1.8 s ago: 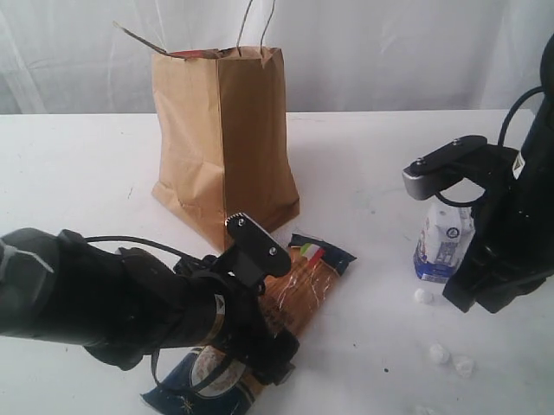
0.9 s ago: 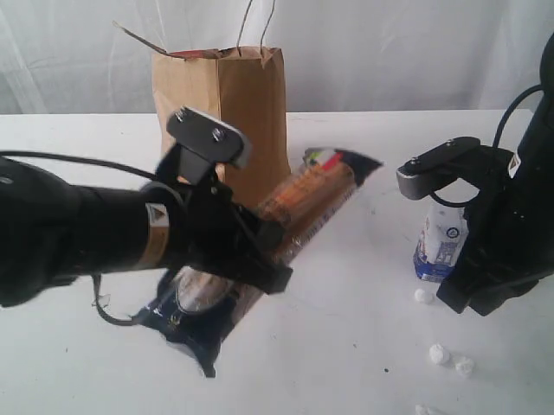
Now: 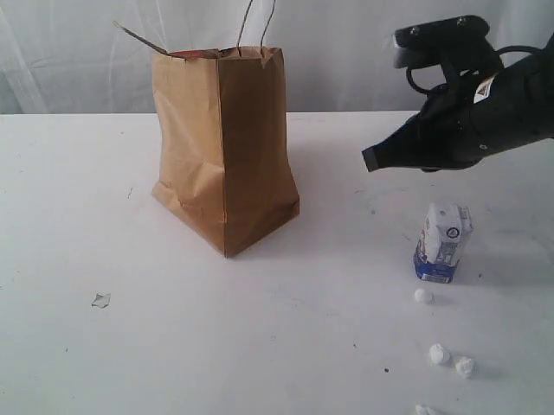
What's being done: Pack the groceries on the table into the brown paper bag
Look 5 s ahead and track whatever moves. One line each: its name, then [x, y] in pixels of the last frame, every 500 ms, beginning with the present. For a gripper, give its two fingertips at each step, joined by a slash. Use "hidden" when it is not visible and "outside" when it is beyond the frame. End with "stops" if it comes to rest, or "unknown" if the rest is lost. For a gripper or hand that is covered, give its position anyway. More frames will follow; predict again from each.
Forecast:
spaghetti packet: hidden hidden hidden hidden hidden hidden [194, 10] [203, 14] [227, 38] [251, 80] [251, 80]
robot's left gripper: outside outside outside outside outside outside outside outside [234, 13]/[240, 9] [235, 38]/[250, 25] outside
robot's right gripper: [399, 157]/[399, 157] [396, 137]/[396, 137] [402, 174]/[402, 174] [405, 182]/[405, 182] [405, 184]/[405, 184] [402, 185]/[402, 185] [396, 186]/[396, 186] [395, 186]/[396, 186] [396, 190]/[396, 190] [397, 196]/[397, 196] [397, 196]/[397, 196]

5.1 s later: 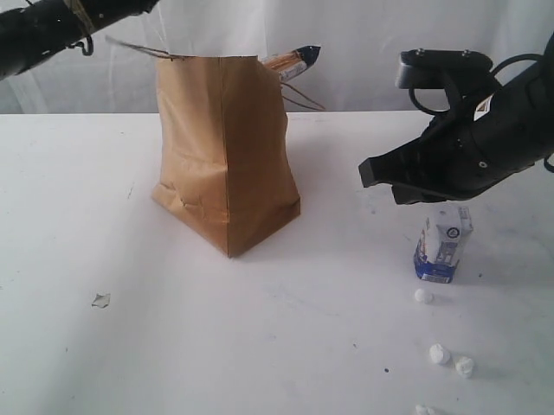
blue and white milk carton: [442, 243] [442, 243] [442, 243] [427, 252] [413, 261] [413, 261] [413, 264] [388, 227] [354, 61] [312, 185] [317, 187]
robot's right gripper: [397, 196]/[397, 196] [489, 223]/[489, 223] [455, 209]/[496, 203] [417, 214]/[465, 216] [416, 228]/[465, 233] [379, 255]/[394, 221] [391, 275]/[399, 246] [387, 223]/[398, 205] [350, 24]/[367, 17] outside [342, 122]/[342, 122]

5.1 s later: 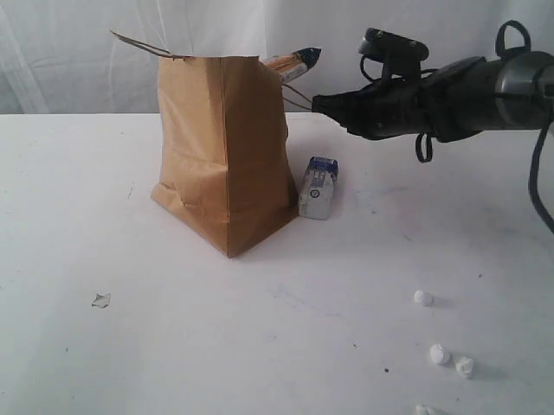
blue and white milk carton: [318, 188] [318, 188] [318, 188] [318, 188] [318, 189] [325, 197] [326, 148] [273, 55] [238, 19] [212, 26] [200, 40]
robot's right gripper: [344, 121]/[344, 121] [416, 157]/[416, 157] [442, 221]/[442, 221] [324, 184]/[336, 184] [297, 164]/[341, 172] [301, 189]/[329, 195] [305, 144]/[335, 148] [243, 6]/[272, 28] outside/[251, 6] outside/[232, 11] [182, 16]/[213, 33]

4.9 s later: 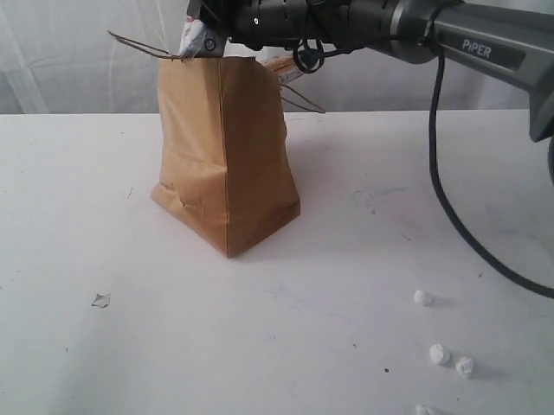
spaghetti packet: [252, 80] [252, 80] [252, 82] [252, 82] [252, 82] [252, 82] [252, 83] [253, 83] [257, 82] [263, 87] [264, 89]
blue and white milk carton: [203, 38] [189, 48] [194, 48] [198, 47] [200, 47] [201, 49] [199, 42] [190, 46] [187, 48] [195, 49] [198, 50]
robot's right gripper: [187, 13]/[217, 30] [168, 30]/[199, 44] [168, 28]/[210, 47] [184, 13]/[227, 31] [185, 18]/[230, 24] [177, 35]/[220, 29] [175, 55]/[225, 47] [189, 79]/[238, 59] [195, 93]/[244, 74] [307, 58]/[350, 32] [468, 315]/[469, 315]

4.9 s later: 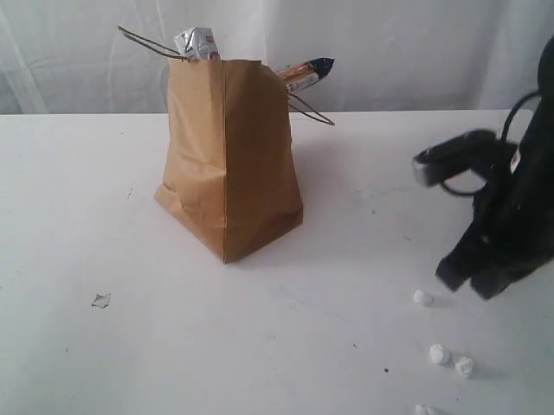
small white candy: [439, 354] [439, 354] hidden hidden hidden [288, 54] [251, 16] [234, 22] hidden hidden hidden
robot's right gripper: [483, 288]/[483, 288] [452, 354]/[467, 340] [429, 362]/[452, 341] [431, 365]/[442, 356] [369, 245]/[375, 244] [299, 30]/[304, 33] [236, 10]/[240, 12] [229, 38]/[245, 44] [234, 28]/[258, 31] [465, 182]/[465, 182] [449, 297]/[449, 297]

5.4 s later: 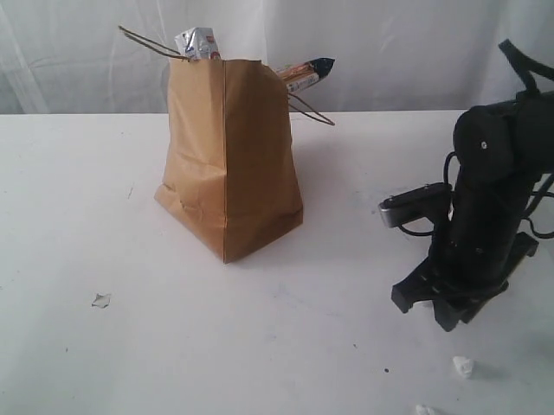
small white candy: [423, 297] [423, 297] [423, 297] [423, 297] [423, 297] [423, 297] [423, 297] [423, 297] hidden hidden [376, 218]
robot's right gripper: [445, 328]/[460, 321] [456, 375]/[476, 366] [452, 360]/[460, 357] [289, 10]/[294, 14] [239, 15]/[243, 17] [215, 31]/[232, 39] [313, 32]/[319, 31] [422, 212]/[422, 212] [407, 287]/[429, 276] [417, 308]/[422, 306] [316, 145]/[319, 146]

